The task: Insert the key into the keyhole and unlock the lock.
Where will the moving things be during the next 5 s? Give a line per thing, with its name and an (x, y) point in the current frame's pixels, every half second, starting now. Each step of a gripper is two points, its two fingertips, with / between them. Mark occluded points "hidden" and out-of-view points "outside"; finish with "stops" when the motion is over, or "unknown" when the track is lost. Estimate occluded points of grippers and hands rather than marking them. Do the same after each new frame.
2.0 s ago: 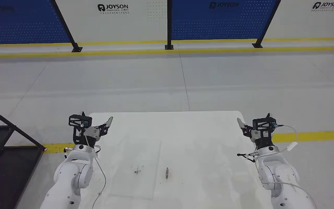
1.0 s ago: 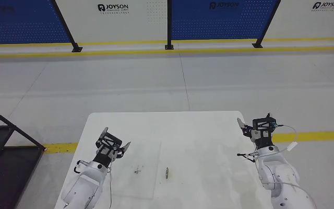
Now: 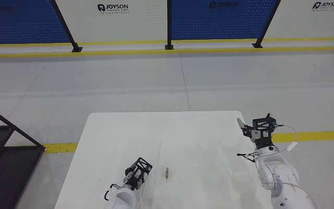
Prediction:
robot's left gripper: (134, 162)/(146, 171) (126, 163)/(149, 178) (125, 163)/(149, 178) (131, 168)/(143, 174) (134, 168)/(140, 171) (135, 169)/(136, 169) (136, 167)/(136, 168) (139, 165)/(139, 165) (136, 167)/(136, 167) stops
robot's right gripper: (236, 119)/(269, 115) (236, 119)/(269, 115) (236, 119)/(269, 115) (236, 119)/(269, 115) (236, 119)/(269, 115) (236, 119)/(269, 115) (236, 119)/(269, 115) (232, 122)/(264, 117) (190, 161)/(215, 143) (172, 180)/(192, 156) (157, 186)/(177, 161)

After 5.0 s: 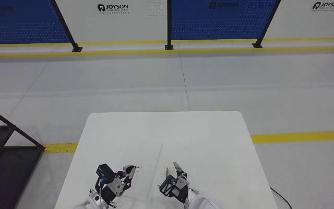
small silver key: (136, 167) (136, 167) (136, 167) (136, 167) (136, 167) (136, 167) (136, 167) (137, 167) (141, 166) (144, 165) (145, 161)
brass padlock: (167, 173) (167, 173) (168, 172) (166, 165) (171, 146) (175, 135) (175, 135) (174, 136) (169, 142) (165, 148) (165, 151)
robot's left gripper: (136, 167)/(136, 167) (136, 167)/(136, 167) (136, 167)/(136, 167) (136, 167)/(136, 167) (136, 167)/(136, 167) (136, 167)/(136, 167) (136, 167)/(136, 167) (136, 167)/(136, 167) (141, 166)/(141, 166) (144, 165)/(144, 165) (139, 158)/(139, 158)
robot's right gripper: (157, 186)/(177, 161) (159, 180)/(179, 163) (161, 175)/(170, 167) (163, 170)/(164, 169) (172, 141)/(172, 141) (174, 135)/(175, 134) (174, 135)/(175, 134) (174, 135)/(175, 134) (166, 145)/(167, 144) (163, 151)/(164, 151) (165, 150)/(165, 149)

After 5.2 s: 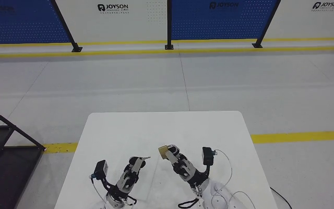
small silver key: (146, 158) (149, 159) (151, 157) (153, 155) (154, 154) (154, 154) (155, 154) (156, 154) (159, 153) (157, 153) (156, 154)
robot's left gripper: (141, 158)/(141, 158) (144, 159)/(144, 159) (146, 155)/(146, 155) (150, 154)/(150, 155) (150, 154)/(150, 154) (150, 153)/(150, 154) (151, 154)/(151, 154) (152, 152)/(152, 156) (149, 150)/(150, 158) (152, 153)/(152, 157) (153, 155)/(153, 156)

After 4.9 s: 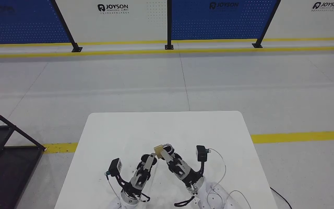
small silver key: (156, 154) (156, 154) (157, 154) (158, 156) (159, 157) (159, 158) (159, 159) (161, 160) stops
robot's left gripper: (152, 155)/(153, 156) (153, 155)/(153, 155) (153, 156)/(153, 156) (156, 159)/(156, 159) (157, 159)/(157, 160) (157, 160)/(157, 160) (158, 162)/(158, 162) (159, 163)/(159, 163) (158, 163)/(159, 164) (153, 158)/(163, 174) (157, 159)/(162, 168)

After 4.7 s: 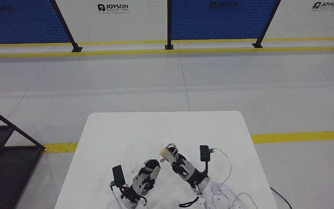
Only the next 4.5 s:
small silver key: (164, 159) (162, 159) (161, 159) (161, 159) (160, 159) (161, 158) (155, 157) hidden hidden hidden
brass padlock: (167, 152) (165, 153) (164, 153) (164, 153) (164, 153) (166, 151) (158, 151) hidden hidden hidden
robot's left gripper: (156, 159)/(161, 169) (159, 159)/(164, 166) (162, 162)/(162, 162) (160, 162)/(160, 162) (159, 161)/(160, 161) (156, 159)/(161, 163) (119, 160)/(142, 182) (96, 155)/(124, 170) (96, 154)/(125, 167) (98, 154)/(127, 167)
robot's right gripper: (164, 151)/(164, 150) (161, 152)/(162, 152) (161, 153)/(161, 152) (161, 153)/(161, 152) (161, 153)/(161, 153) (161, 152)/(162, 152) (156, 149)/(157, 149) (146, 160)/(147, 160) (136, 172)/(155, 157) (137, 173)/(158, 153)

